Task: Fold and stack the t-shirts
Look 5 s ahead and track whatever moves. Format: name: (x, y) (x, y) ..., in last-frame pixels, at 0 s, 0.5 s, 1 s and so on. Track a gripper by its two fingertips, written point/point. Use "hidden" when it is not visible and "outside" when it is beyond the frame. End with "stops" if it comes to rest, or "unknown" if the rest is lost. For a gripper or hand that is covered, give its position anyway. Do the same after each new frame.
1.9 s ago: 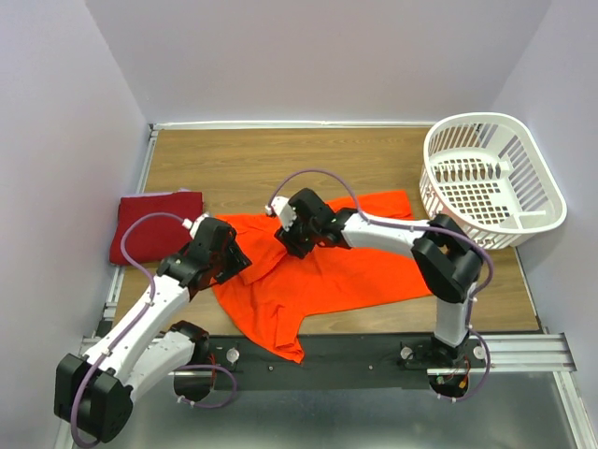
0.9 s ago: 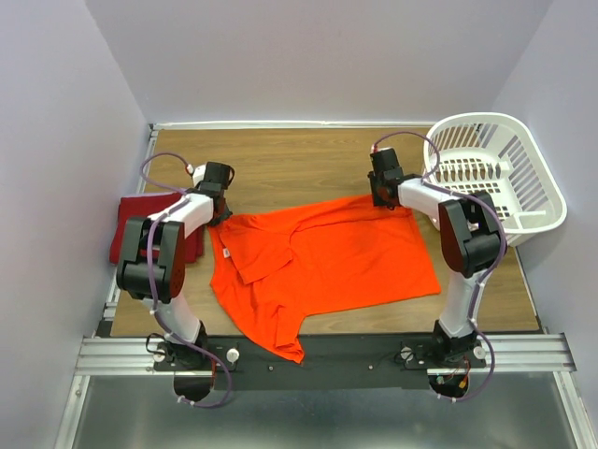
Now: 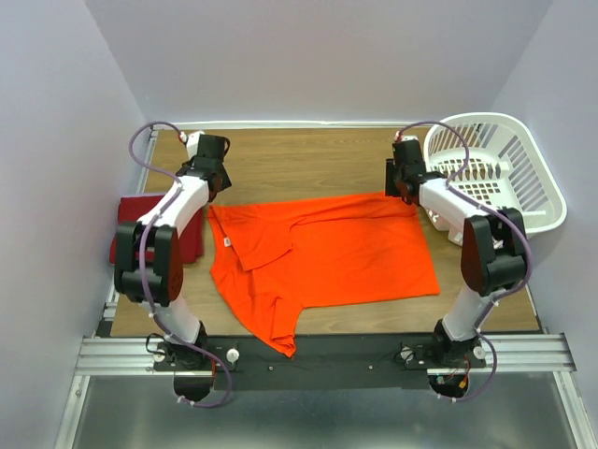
orange t-shirt: (316, 259) (316, 259) (309, 251) stops
robot's left gripper: (204, 189)/(219, 183) (230, 214)/(239, 211) (224, 204)/(232, 202) (214, 197)/(229, 192) (213, 198)/(229, 193) (215, 202)/(230, 198) (214, 204)/(230, 200) (213, 205)/(230, 201) (201, 181)/(226, 173) (186, 201)/(217, 192) (188, 201)/(218, 192)
robot's right gripper: (390, 189)/(401, 189) (373, 202)/(383, 202) (371, 207)/(381, 207) (386, 203)/(396, 204) (399, 205)/(407, 206) (402, 208)/(407, 209) (410, 207)/(410, 207) (401, 209)/(406, 209) (326, 190)/(330, 187) (308, 209)/(312, 205) (306, 210)/(309, 207)

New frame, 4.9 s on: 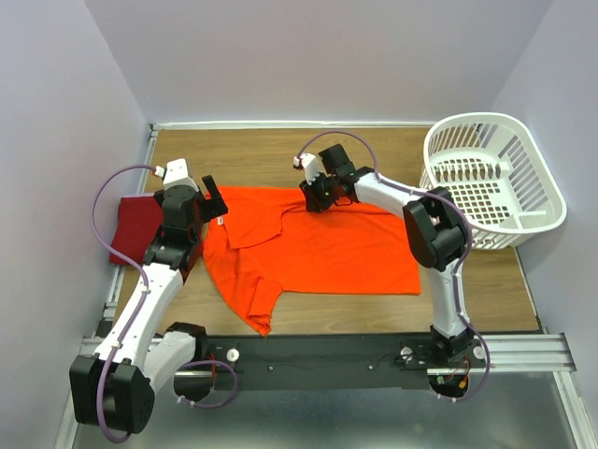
robot's left gripper: (188, 202)/(218, 193) (189, 201)/(218, 193) (189, 201)/(218, 193) (189, 201)/(218, 193) (190, 202)/(219, 194) (190, 202)/(219, 194) (190, 202)/(219, 195) (190, 203)/(219, 195) (190, 203)/(219, 195) (190, 203)/(219, 195) (200, 201)/(225, 195)
robot's right gripper: (307, 210)/(309, 207) (307, 212)/(309, 209) (308, 211)/(308, 211) (309, 210)/(309, 210) (311, 216)/(311, 216) (325, 214)/(328, 210) (342, 209)/(347, 205) (344, 209)/(346, 207) (346, 208)/(346, 208) (348, 212)/(348, 212) (356, 204)/(362, 201)

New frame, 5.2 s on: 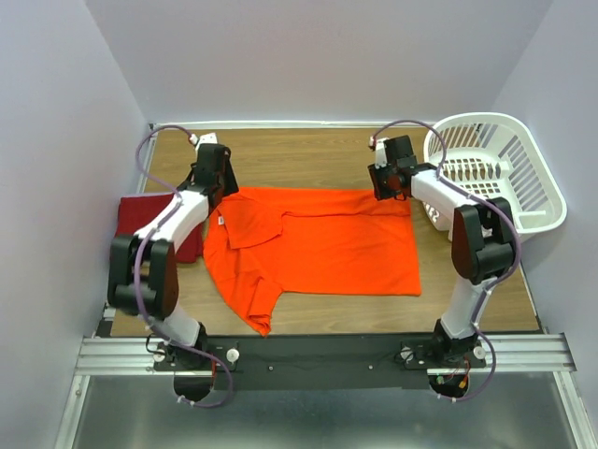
orange t-shirt: (306, 248) (306, 236) (307, 225) stops
robot's left gripper: (215, 188)/(230, 184) (220, 200)/(230, 197) (220, 182)/(232, 177) (199, 170)/(222, 161) (206, 253)/(222, 247) (215, 258)/(227, 253) (216, 258)/(225, 254) (213, 256)/(222, 251) (217, 257)/(220, 256) (220, 256)/(220, 256) (222, 253)/(222, 253)
robot's right gripper: (375, 196)/(381, 194) (385, 198)/(392, 197) (386, 174)/(394, 174) (367, 167)/(384, 164) (374, 228)/(390, 226) (379, 233)/(395, 232) (380, 232)/(397, 231) (380, 232)/(397, 231) (380, 231)/(398, 231) (386, 245)/(406, 248) (407, 256)/(422, 263)

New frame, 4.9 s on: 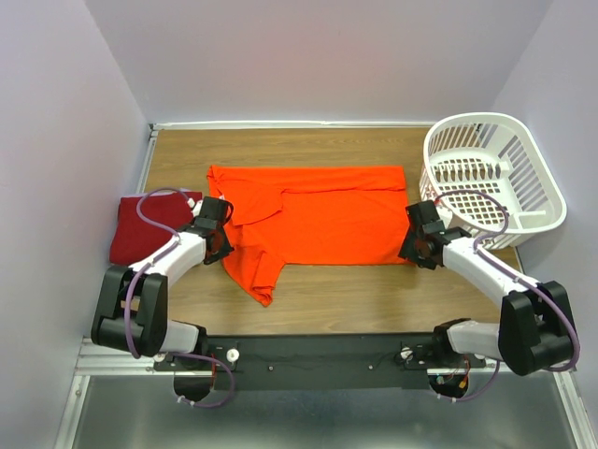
orange t-shirt: (307, 221) (307, 221) (308, 222) (309, 223) (308, 227) (306, 226) (303, 217) (302, 212) stops
robot's left gripper: (222, 254)/(222, 254) (223, 251)/(223, 251) (223, 250)/(223, 250) (219, 246)/(219, 246) (215, 249)/(215, 249) (210, 245)/(210, 245) (207, 230)/(207, 230) (209, 216)/(209, 216) (209, 215)/(209, 215) (209, 214)/(209, 214) (198, 206)/(215, 199)
robot's right gripper: (406, 256)/(421, 262) (410, 259)/(422, 266) (414, 258)/(414, 258) (417, 259)/(417, 259) (411, 265)/(411, 265) (413, 255)/(413, 255) (420, 239)/(420, 239) (419, 223)/(419, 223) (415, 217)/(415, 217) (413, 215)/(413, 215) (404, 208)/(416, 211)

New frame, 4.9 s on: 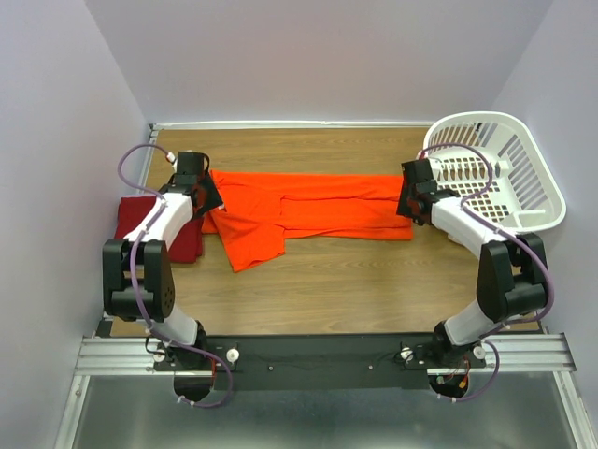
robot's left gripper: (199, 209)/(215, 202) (198, 213)/(211, 208) (202, 225)/(212, 220) (215, 230)/(220, 228) (214, 231)/(217, 230) (206, 230)/(209, 229) (201, 228)/(214, 222) (195, 217)/(218, 207) (180, 216)/(207, 206) (176, 215)/(202, 204) (176, 215)/(201, 204)
robot's right gripper: (405, 210)/(417, 213) (394, 225)/(397, 225) (399, 232)/(401, 233) (403, 230)/(404, 230) (405, 230)/(406, 230) (407, 230)/(408, 231) (404, 235)/(407, 236) (362, 236)/(370, 235) (267, 256)/(278, 246) (249, 263)/(258, 254) (255, 249)/(255, 249)

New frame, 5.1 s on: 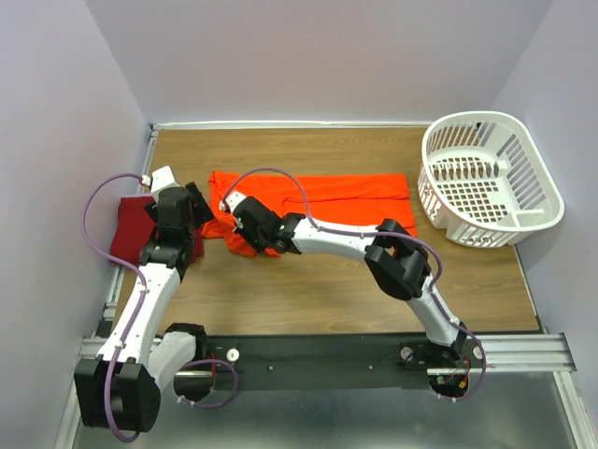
robot's left gripper: (176, 215)/(201, 204) (178, 216)/(203, 205) (187, 219)/(211, 210) (212, 222)/(226, 218) (218, 229)/(232, 224) (214, 230)/(228, 227) stops
robot's right gripper: (254, 239)/(254, 239) (258, 188)/(258, 188) (256, 192)/(263, 186) (295, 198)/(304, 191) (308, 225)/(323, 212) (314, 222)/(329, 210) (340, 189)/(356, 179) (355, 199)/(372, 189) (357, 218)/(374, 206) (359, 208)/(376, 197) (384, 191)/(402, 182)

